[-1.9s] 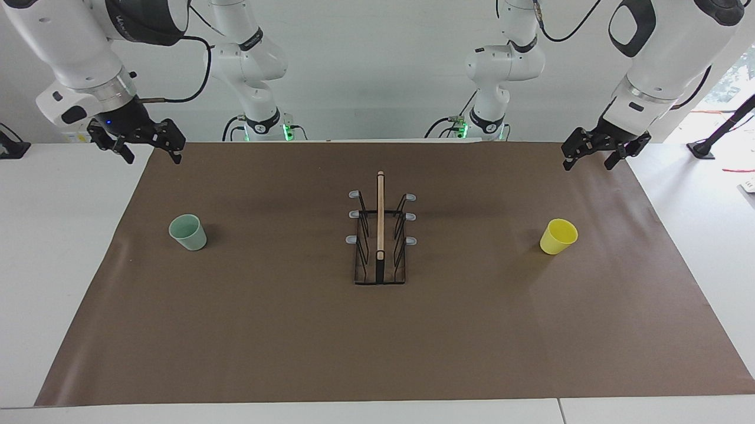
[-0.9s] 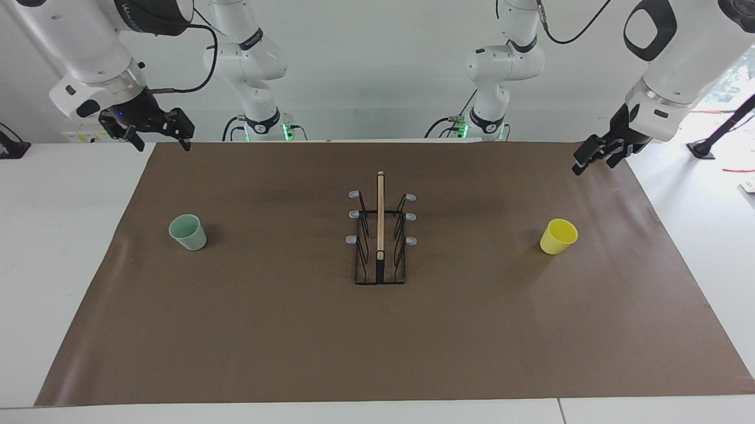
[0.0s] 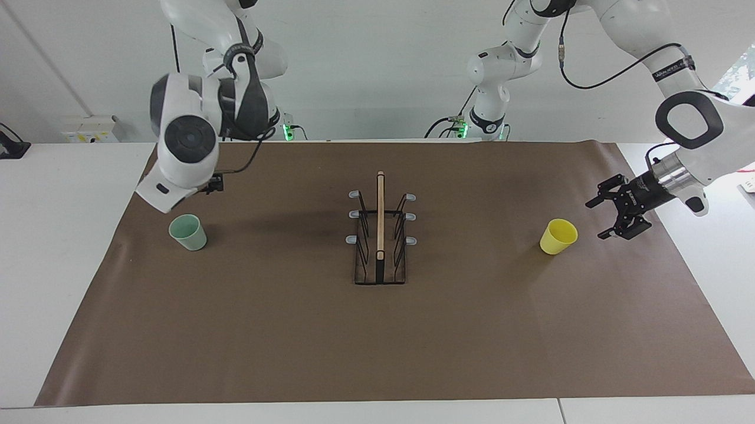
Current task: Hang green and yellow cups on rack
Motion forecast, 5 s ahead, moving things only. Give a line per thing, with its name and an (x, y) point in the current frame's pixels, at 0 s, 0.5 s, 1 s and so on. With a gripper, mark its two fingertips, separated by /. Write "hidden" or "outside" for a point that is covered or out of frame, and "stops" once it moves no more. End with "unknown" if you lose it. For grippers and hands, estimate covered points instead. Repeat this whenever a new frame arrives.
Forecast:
green cup: (188, 232) (188, 232) (188, 232) (188, 232) (188, 232) (187, 232) (185, 233) (180, 228) (175, 223) (177, 221) (178, 228)
yellow cup: (558, 237) (558, 237) (558, 237) (558, 237) (558, 238) (563, 239) (574, 235) (526, 220) (475, 207) (442, 200) (418, 189)
robot's left gripper: (603, 236)/(590, 207) (594, 252)/(577, 225) (579, 255)/(559, 230) (576, 256)/(551, 234) (570, 258)/(544, 237) (562, 259)/(545, 244) (581, 257)/(561, 242) (541, 239)/(528, 222) (484, 229)/(486, 212) (449, 217)/(454, 202) (426, 205)/(434, 191)
robot's right gripper: (162, 191)/(204, 190) (176, 226)/(207, 207) (204, 243)/(220, 216) (208, 250)/(216, 222) (196, 252)/(203, 224) (186, 253)/(193, 226) (183, 248)/(190, 229) (178, 249)/(188, 232) (165, 233)/(186, 220) (158, 225)/(185, 215) (168, 238)/(188, 219)

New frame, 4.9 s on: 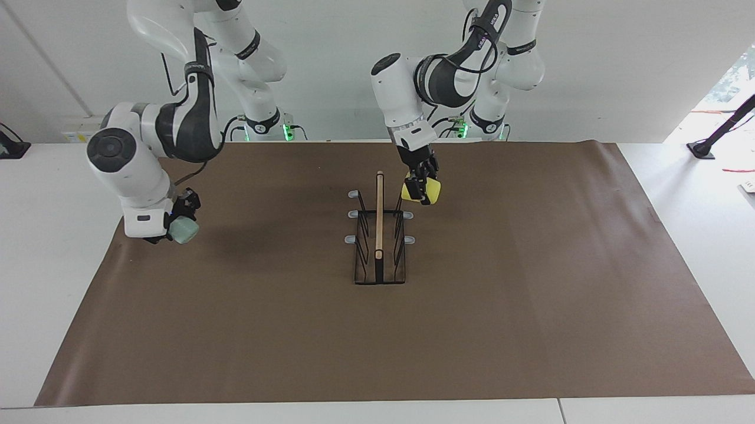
green cup: (181, 228) (186, 222) (215, 206) (255, 192) (312, 183) (351, 179) (354, 181) (352, 189) (355, 196) (356, 200) (355, 203)
yellow cup: (421, 190) (409, 188) (406, 197) (407, 205) stops
robot's left gripper: (427, 206)/(435, 192) (415, 199)/(423, 186) (410, 195)/(422, 178) (451, 202)/(470, 182) (505, 210)/(534, 197) (559, 182)/(593, 177) (568, 166)/(604, 164) (565, 166)/(601, 164) (571, 173)/(608, 171) (569, 171)/(606, 169) (569, 164)/(607, 162)
robot's right gripper: (169, 237)/(190, 220) (170, 238)/(189, 218) (218, 216)/(230, 192) (263, 203)/(269, 175) (322, 202)/(328, 173) (367, 189)/(373, 163) (357, 194)/(364, 171) (356, 201)/(362, 178) (357, 208)/(363, 187) (353, 210)/(361, 181) (328, 210)/(338, 178)

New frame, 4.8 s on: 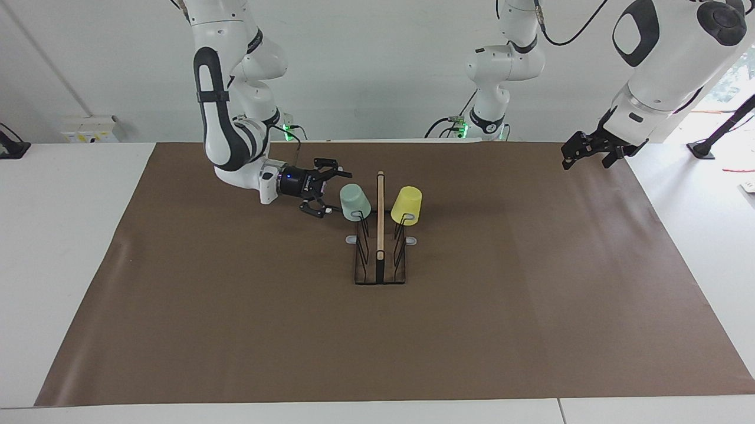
robot's right gripper: (343, 209)/(351, 178) (292, 215)/(303, 182) (258, 226)/(271, 192) (218, 241)/(242, 216) (191, 225)/(225, 209) (159, 173)/(200, 165) (164, 154)/(205, 150) (155, 153)/(196, 151) (149, 157)/(190, 155) stops

